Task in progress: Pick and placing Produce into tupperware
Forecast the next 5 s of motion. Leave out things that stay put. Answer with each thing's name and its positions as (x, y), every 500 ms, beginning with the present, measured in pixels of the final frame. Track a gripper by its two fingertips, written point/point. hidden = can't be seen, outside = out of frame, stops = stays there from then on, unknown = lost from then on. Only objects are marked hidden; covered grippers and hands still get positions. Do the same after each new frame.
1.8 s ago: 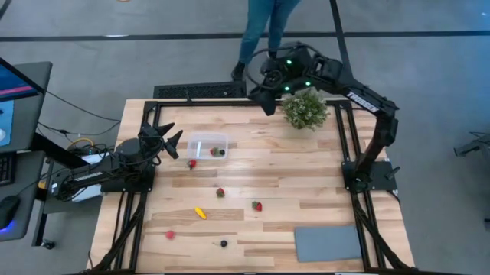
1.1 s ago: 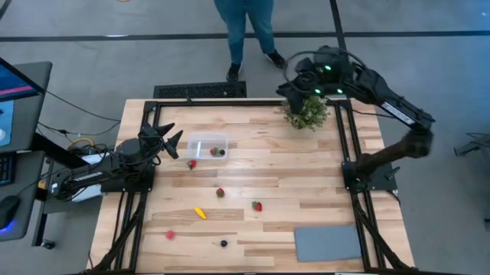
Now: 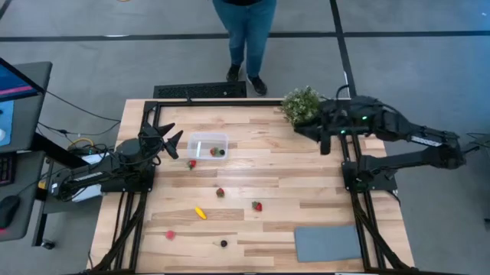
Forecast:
robot's right gripper: (295, 131)/(295, 126) (273, 162)/(273, 155) (267, 180)/(268, 168) (265, 178)/(266, 166) (266, 186)/(267, 172) (262, 204)/(261, 189) (260, 212)/(260, 198) (258, 215)/(259, 202) stops

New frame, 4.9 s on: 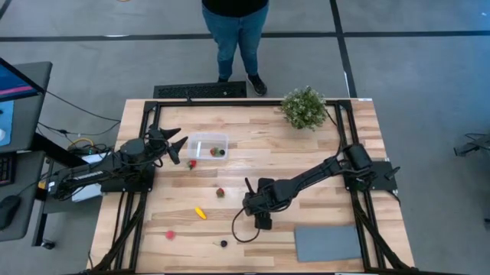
robot's right gripper: (258, 215)/(259, 202) (257, 214)/(258, 201) (257, 212)/(258, 203) (257, 211)/(258, 203) (258, 207)/(259, 199) (242, 185)/(243, 177) (217, 147)/(220, 139) (212, 138)/(215, 131) (208, 148)/(211, 141) (211, 144)/(215, 138) (212, 144)/(216, 138)

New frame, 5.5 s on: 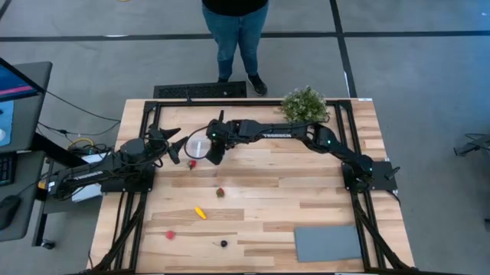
robot's left gripper: (181, 129)/(187, 137) (181, 129)/(187, 136) (181, 129)/(187, 136) (181, 129)/(187, 136) (182, 130)/(188, 137) (182, 130)/(188, 137) (182, 131)/(188, 138) (183, 131)/(188, 138) (182, 138)/(187, 146) (191, 146)/(196, 154) (190, 150)/(195, 158)
robot's right gripper: (212, 149)/(216, 144) (214, 151)/(218, 145) (214, 151)/(219, 143) (211, 143)/(216, 133) (232, 144)/(237, 133) (247, 146)/(249, 134) (267, 146)/(271, 135) (274, 145)/(279, 136) (274, 133)/(280, 125) stops

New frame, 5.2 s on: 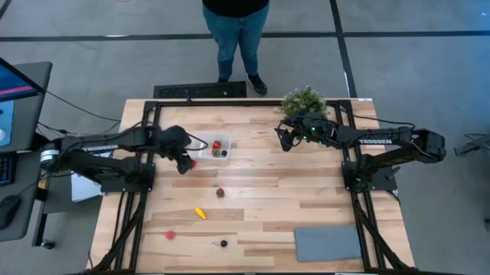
robot's left gripper: (188, 152)/(194, 161) (188, 154)/(194, 163) (184, 159)/(191, 167) (188, 160)/(194, 168) (191, 161)/(197, 169) (192, 161)/(197, 168) (193, 163)/(196, 167) (192, 168)/(196, 172) (195, 162)/(198, 167) (203, 141)/(206, 146) (205, 135)/(209, 140)
robot's right gripper: (274, 129)/(280, 121) (274, 128)/(281, 121) (276, 123)/(283, 117) (276, 123)/(283, 117) (276, 123)/(283, 117) (277, 120)/(284, 115) stops

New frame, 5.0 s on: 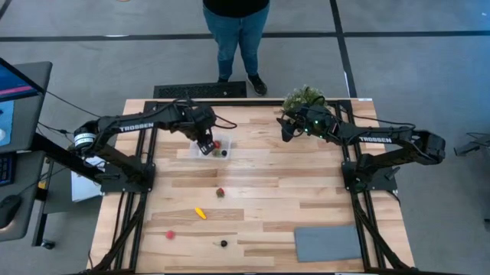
robot's left gripper: (205, 135)/(209, 140) (207, 138)/(210, 142) (207, 140)/(210, 145) (207, 141)/(210, 146) (207, 142)/(211, 147) (207, 132)/(211, 138) (211, 146)/(214, 152) (214, 170)/(213, 184) (216, 173)/(213, 187) (226, 182)/(221, 195) (225, 184)/(219, 197)

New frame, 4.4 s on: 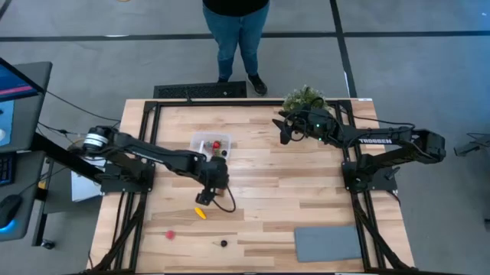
robot's left gripper: (224, 180)/(220, 193) (226, 185)/(220, 198) (224, 186)/(218, 199) (221, 186)/(216, 198) (215, 188)/(211, 200) (215, 189)/(211, 201) (215, 192)/(213, 198) (215, 192)/(213, 199) (213, 187)/(212, 193) (212, 173)/(211, 179) (212, 142)/(212, 148)

